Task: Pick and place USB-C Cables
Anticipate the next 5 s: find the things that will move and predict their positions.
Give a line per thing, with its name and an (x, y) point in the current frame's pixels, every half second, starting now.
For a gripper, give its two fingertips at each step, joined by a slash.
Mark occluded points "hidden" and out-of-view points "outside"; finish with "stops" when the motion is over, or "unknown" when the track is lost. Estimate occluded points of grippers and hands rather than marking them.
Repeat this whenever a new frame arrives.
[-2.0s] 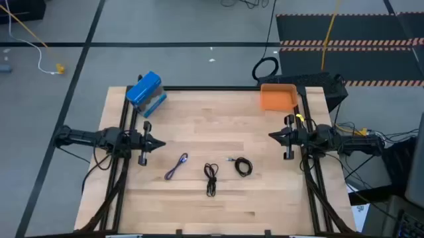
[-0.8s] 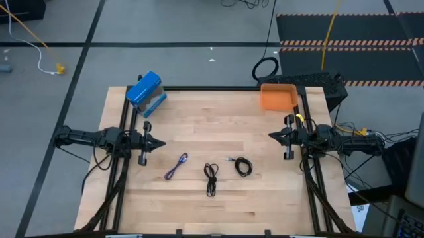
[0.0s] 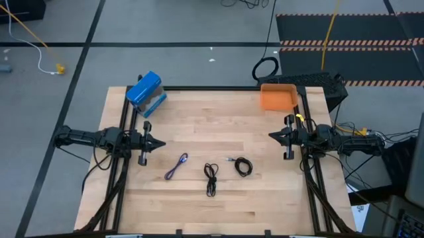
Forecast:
robot's left gripper: (166, 144)/(166, 145) (166, 144)/(166, 145) (166, 144)/(166, 145) (166, 144)/(166, 145) (166, 144)/(166, 145) (166, 145)/(166, 145) (161, 139)/(161, 140) (149, 126)/(149, 127) (145, 112)/(145, 112) (154, 115)/(154, 115) (169, 122)/(169, 122)
robot's right gripper: (269, 134)/(269, 134) (269, 135)/(269, 134) (271, 132)/(271, 131) (278, 124)/(278, 124) (278, 113)/(278, 113) (271, 109)/(271, 109) (267, 109)/(267, 109) (267, 109)/(267, 109) (267, 109)/(267, 109) (267, 110)/(267, 110) (258, 118)/(258, 118)

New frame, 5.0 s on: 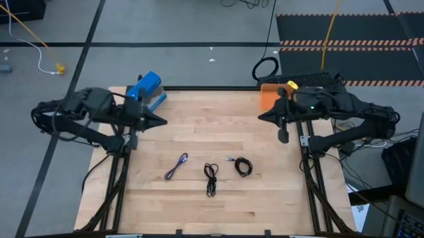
black round coiled cable: (242, 167) (242, 167) (242, 167) (242, 167) (242, 167) hidden hidden (242, 167) (244, 163) (250, 156) hidden
robot's left gripper: (169, 122)/(169, 122) (184, 133)/(184, 134) (194, 138)/(194, 138) (200, 138)/(200, 138) stops
robot's right gripper: (258, 118)/(258, 118) (260, 135)/(260, 135) (262, 143)/(262, 143) (253, 154)/(253, 154) (245, 166)/(245, 166) (243, 171)/(243, 171) (247, 174)/(247, 169) (247, 176)/(246, 169) (246, 173)/(246, 172) (248, 170)/(248, 168) (261, 156)/(260, 154)

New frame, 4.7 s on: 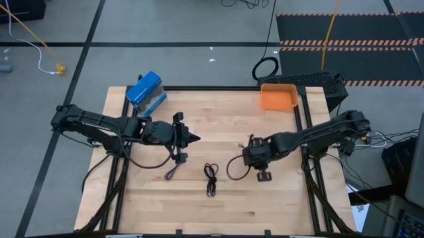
black round coiled cable: (252, 153) hidden hidden hidden hidden hidden hidden hidden (281, 95) stops
robot's right gripper: (253, 165)/(252, 163) (264, 150)/(264, 148) (269, 139)/(269, 137) (269, 124)/(269, 123) (275, 101)/(276, 100) (281, 91)/(281, 90) (278, 91)/(279, 90) (279, 100)/(280, 99) (276, 100)/(277, 100) (278, 100)/(280, 100) (276, 101)/(281, 99)

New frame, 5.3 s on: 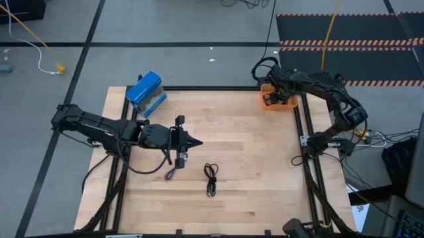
purple bundled cable: (176, 167) (176, 167) (176, 167) (176, 167) (176, 166) (177, 163) (177, 160) (180, 155) (190, 142) (203, 136) (214, 134)
robot's left gripper: (202, 143)/(202, 143) (202, 143)/(202, 143) (191, 149)/(191, 149) (177, 155)/(180, 160) (174, 162)/(179, 167) (172, 162)/(176, 168) (176, 164)/(176, 166) (180, 155)/(180, 157) (188, 143)/(189, 144) (203, 136)/(203, 137) (217, 134)/(217, 135)
robot's right gripper: (274, 100)/(281, 98) (262, 110)/(267, 107) (254, 128)/(258, 122) (253, 136)/(256, 130) (251, 141)/(253, 135) (249, 142)/(251, 135) (247, 142)/(249, 134) (244, 140)/(245, 132) (243, 138)/(244, 130) (240, 137)/(241, 129) (224, 140)/(225, 130)

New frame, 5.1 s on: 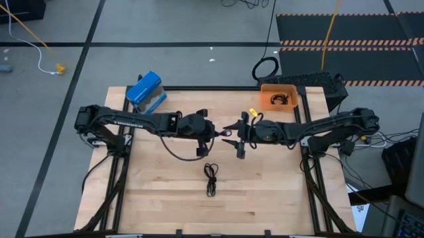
purple bundled cable: (216, 134) (218, 134) (221, 134) (227, 132) (234, 130) (248, 116) (265, 98) (273, 91) hidden (286, 87) (284, 88)
robot's right gripper: (221, 139)/(223, 128) (220, 136)/(221, 129) (220, 134)/(221, 131) (221, 133)/(221, 132) (226, 131)/(226, 130) (246, 114)/(246, 113) (262, 96)/(263, 95) (271, 88)/(271, 88) (281, 91)/(281, 90) (289, 87)/(289, 86) (287, 86)/(287, 85)

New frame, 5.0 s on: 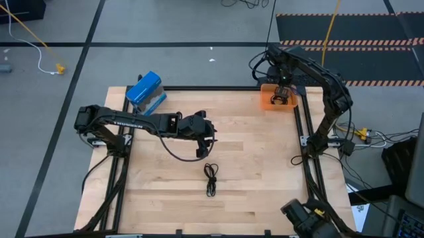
purple bundled cable: (284, 88) (280, 93) (277, 96) (276, 97) stops
robot's left gripper: (216, 132)/(216, 140) (216, 132)/(216, 140) (216, 132)/(216, 140) (216, 132)/(216, 140) (216, 132)/(216, 140) (216, 133)/(216, 142) (216, 148)/(216, 157) (211, 156)/(211, 165) (204, 157)/(204, 166) (189, 142)/(191, 151) (186, 146)/(188, 156)
robot's right gripper: (287, 86)/(287, 85) (281, 89)/(281, 89) (277, 93)/(277, 92) (275, 94)/(276, 91) (270, 93)/(272, 87) (275, 99)/(279, 93) (273, 118)/(276, 111) (258, 140)/(260, 133) (243, 156)/(243, 149) (240, 156)/(240, 148) (240, 153)/(240, 148)

